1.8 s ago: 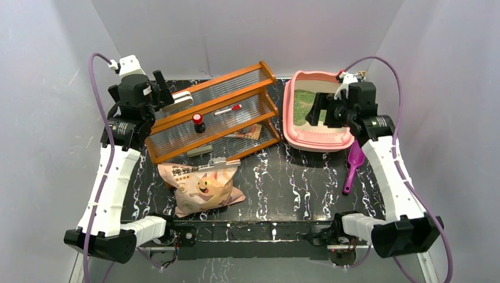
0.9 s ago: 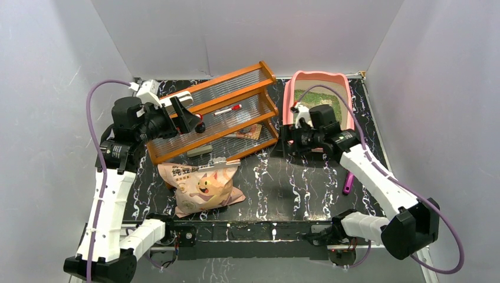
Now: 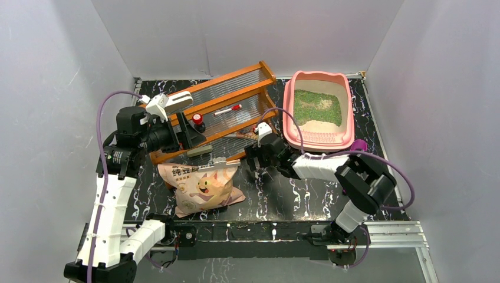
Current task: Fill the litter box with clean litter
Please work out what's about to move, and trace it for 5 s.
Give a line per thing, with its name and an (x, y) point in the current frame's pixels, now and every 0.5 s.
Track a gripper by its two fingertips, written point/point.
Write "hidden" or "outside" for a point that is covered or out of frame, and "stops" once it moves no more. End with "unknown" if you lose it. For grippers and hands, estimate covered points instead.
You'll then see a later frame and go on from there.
orange wooden shelf rack: (209, 117) (206, 114) (203, 111) (203, 111) (199, 107) (197, 105) (198, 106) (198, 106) (198, 106) (197, 106) (196, 103)
robot's left gripper: (186, 141)/(205, 137) (186, 143)/(205, 138) (189, 151)/(208, 144) (184, 148)/(207, 143) (180, 145)/(204, 142) (165, 128)/(190, 130) (167, 133)/(192, 136) (182, 144)/(204, 145) (181, 157)/(204, 155) (190, 167)/(211, 164) (189, 170)/(210, 165)
robot's right gripper: (248, 161)/(265, 153) (236, 154)/(252, 146) (234, 153)/(251, 146) (252, 146)/(272, 140) (263, 139)/(285, 135) (272, 138)/(294, 135) (274, 137)/(297, 134) (274, 139)/(297, 136) (273, 141)/(294, 138) stops

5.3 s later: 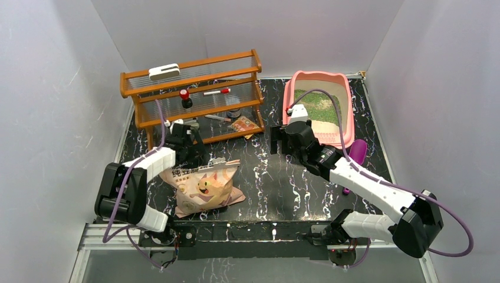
orange wooden shelf rack: (195, 99) (193, 93) (193, 92) (194, 85) (194, 80) stops
pink litter box: (318, 111) (318, 111) (318, 111) (318, 111) (318, 111) (318, 111) (318, 111) (318, 111) (318, 111) (314, 119) (310, 126)
robot's left gripper: (181, 159)/(201, 151) (181, 147)/(200, 140) (183, 148)/(202, 142) (184, 136)/(203, 130) (184, 129)/(203, 125) (180, 126)/(199, 122) (179, 138)/(198, 132) (177, 131)/(196, 124) (183, 134)/(200, 128) (184, 136)/(201, 130) (188, 139)/(204, 135)
robot's right gripper: (272, 141)/(294, 138) (259, 147)/(278, 144) (249, 141)/(266, 135) (249, 124)/(264, 120) (253, 116)/(268, 113) (246, 113)/(261, 111) (295, 103)/(315, 106) (286, 129)/(303, 129) (279, 132)/(294, 131) (271, 148)/(284, 144) (262, 167)/(275, 161)

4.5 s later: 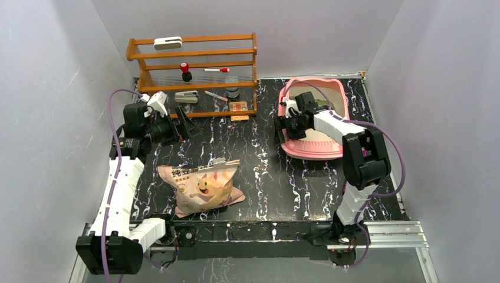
pink litter box: (314, 119) (310, 126) (306, 134) stops
grey bag clip: (218, 165) (218, 165) (218, 165) (218, 165) (218, 165) (218, 164) (219, 163) (222, 165) (239, 179) (256, 194) (267, 201)
robot's left gripper: (183, 135)/(201, 129) (186, 138)/(203, 134) (188, 141)/(205, 138) (169, 148)/(189, 138) (169, 155)/(189, 143) (169, 156)/(189, 144) (174, 157)/(193, 146) (175, 157)/(195, 147) (168, 152)/(188, 140) (161, 162)/(180, 146) (160, 163)/(178, 147)
robot's right gripper: (273, 144)/(287, 141) (263, 166)/(275, 161) (269, 144)/(286, 137) (237, 158)/(245, 140) (222, 174)/(222, 155) (217, 169)/(217, 157) (217, 164)/(217, 162) (221, 150)/(222, 148) (254, 156)/(255, 155) (271, 196)/(272, 195) (264, 199)/(267, 197)

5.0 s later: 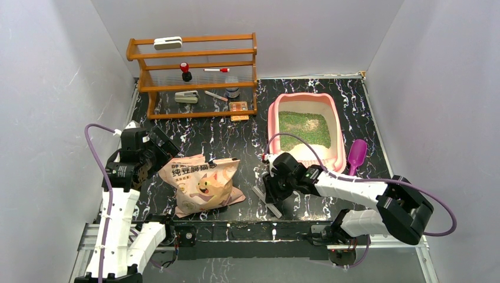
peach cat litter bag: (202, 185) (202, 185) (202, 185) (202, 185) (204, 182) (209, 173) (215, 164) (217, 163) stops
robot's left gripper: (160, 164)/(178, 147) (158, 168)/(176, 150) (155, 171)/(173, 153) (160, 166)/(179, 149) (157, 158)/(177, 142) (165, 147)/(185, 133) (177, 146)/(196, 135) (187, 146)/(204, 138) (189, 143)/(203, 138) (189, 146)/(203, 142) (188, 148)/(203, 144)
robot's right gripper: (266, 200)/(273, 196) (247, 172)/(259, 160) (219, 167)/(224, 149) (214, 170)/(215, 166) (217, 163)/(217, 163) (229, 154)/(229, 154) (228, 160)/(228, 157) (230, 156)/(233, 147) (245, 130)/(255, 126) (232, 135)/(241, 132) (222, 144)/(225, 142)

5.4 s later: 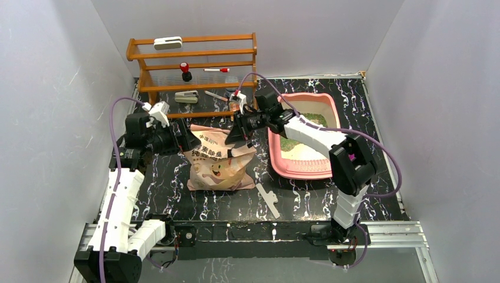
robot's left gripper: (181, 145)/(200, 141) (181, 116)/(201, 123) (196, 119)/(207, 136) (210, 128)/(214, 142) (208, 138)/(208, 139) (204, 145)/(204, 145) stops
robot's right gripper: (225, 142)/(225, 142) (219, 137)/(219, 137) (220, 137)/(220, 137) (221, 136)/(221, 136) (228, 136)/(234, 126) (244, 141)/(254, 131) (240, 147)/(247, 141) (235, 151)/(242, 146) (232, 148)/(239, 144) (230, 152)/(237, 148) (233, 152)/(236, 150)

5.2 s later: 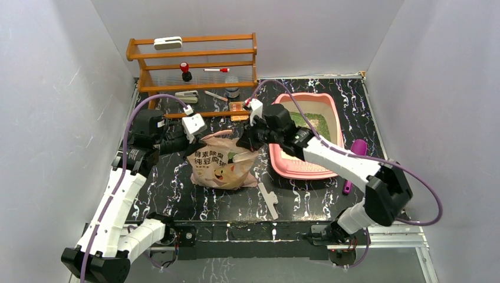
peach cat litter bag: (222, 161) (223, 158) (223, 158) (223, 158) (223, 159) (223, 161) (223, 163) (223, 163) (221, 159) (221, 153) (221, 151)
robot's left gripper: (205, 142)/(205, 143) (204, 141)/(204, 142) (204, 141)/(204, 142) (204, 141)/(204, 142) (204, 141)/(205, 141) (203, 141)/(203, 142) (203, 141)/(204, 142) (202, 143)/(203, 143) (202, 139)/(203, 140) (203, 133)/(206, 137) (199, 122)/(208, 133)
robot's right gripper: (238, 142)/(238, 142) (250, 132)/(263, 120) (245, 157)/(245, 140) (240, 159)/(238, 146) (238, 166)/(238, 166) (235, 173)/(234, 172) (245, 141)/(251, 125) (236, 153)/(241, 139) (233, 137)/(233, 137) (241, 124)/(244, 121) (263, 106)/(273, 101)

